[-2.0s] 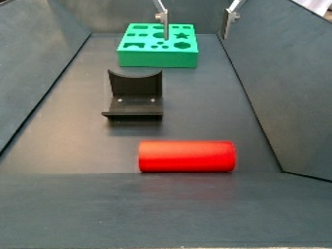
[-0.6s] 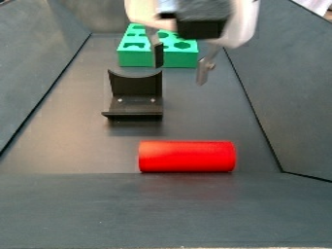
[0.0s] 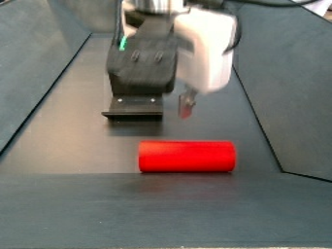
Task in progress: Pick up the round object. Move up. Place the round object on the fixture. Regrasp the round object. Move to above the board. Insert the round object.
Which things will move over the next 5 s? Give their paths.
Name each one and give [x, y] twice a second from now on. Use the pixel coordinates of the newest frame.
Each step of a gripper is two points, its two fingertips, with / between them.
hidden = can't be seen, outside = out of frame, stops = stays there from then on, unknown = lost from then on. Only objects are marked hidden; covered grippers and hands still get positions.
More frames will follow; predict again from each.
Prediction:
red cylinder: [187, 156] [187, 156] [187, 156] [187, 152] [187, 147] [187, 139] [186, 128] [186, 128] [186, 127] [185, 126] [186, 117]
gripper: [154, 91]/[182, 114] [151, 102]/[172, 130] [158, 110]/[172, 143] [164, 122]/[170, 156] [170, 127]/[171, 162] [178, 123]/[177, 155] [178, 121]/[177, 151] [182, 120]/[182, 149] [184, 128]/[184, 141] [183, 127]/[183, 140] [183, 125]/[184, 138]

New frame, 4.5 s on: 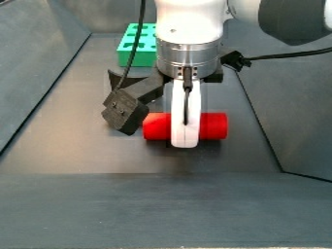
red cylinder: [185, 126] [186, 117] [187, 108] [188, 86] [192, 60] [185, 33] [159, 22] [135, 20] [123, 21] [128, 23] [133, 24]
gripper: [183, 127]/[183, 140] [183, 125]/[184, 138] [184, 111]/[185, 124] [184, 92]/[185, 105] [187, 69]/[188, 82] [185, 45]/[187, 56] [154, 27]/[161, 36] [130, 24]/[142, 31] [114, 25]/[131, 31] [119, 23]/[139, 28] [122, 21]/[142, 24]

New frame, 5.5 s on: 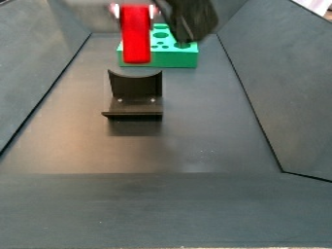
red cylinder: [136, 31] [138, 61] [136, 66] [134, 72] [133, 76] stops
gripper: [125, 27]/[145, 28] [127, 60]/[145, 59] [125, 76]/[142, 75] [118, 76]/[149, 76] [110, 58]/[150, 58] [104, 27]/[149, 27] outside outside outside outside outside

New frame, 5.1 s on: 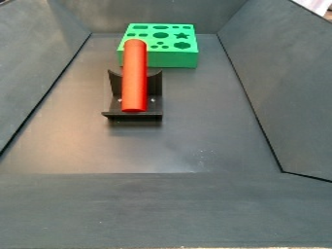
red cylinder: [134, 75] [134, 75] [134, 75] [134, 75] [134, 75] [129, 54] [121, 25] [116, 6] [153, 1] hidden hidden
gripper: outside outside [109, 4]/[153, 1] [113, 37]/[153, 35] [123, 61]/[146, 59] [121, 41]/[138, 41] [114, 3]/[134, 5] outside outside outside outside

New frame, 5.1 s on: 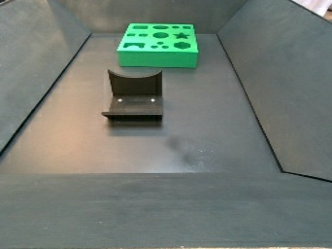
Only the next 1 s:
red cylinder: hidden [167, 3] [165, 9]

